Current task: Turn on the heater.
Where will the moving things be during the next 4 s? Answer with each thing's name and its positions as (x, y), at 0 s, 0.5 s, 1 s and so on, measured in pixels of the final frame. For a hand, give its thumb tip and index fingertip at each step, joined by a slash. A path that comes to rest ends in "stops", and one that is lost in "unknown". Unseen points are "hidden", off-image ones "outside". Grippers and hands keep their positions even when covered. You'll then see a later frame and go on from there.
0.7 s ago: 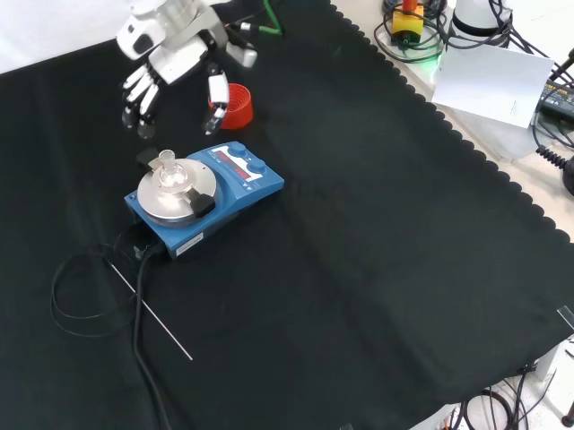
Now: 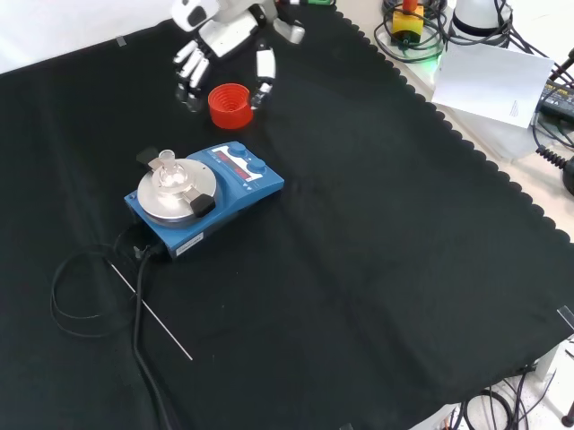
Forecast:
white five-fingered robot hand: (254, 107)/(195, 109) (270, 112)/(231, 120) (284, 126)/(250, 140) (290, 133)/(256, 152) (290, 135)/(255, 154) (288, 138)/(252, 157) (287, 141)/(253, 160) (287, 143)/(253, 162) (286, 146)/(252, 164)

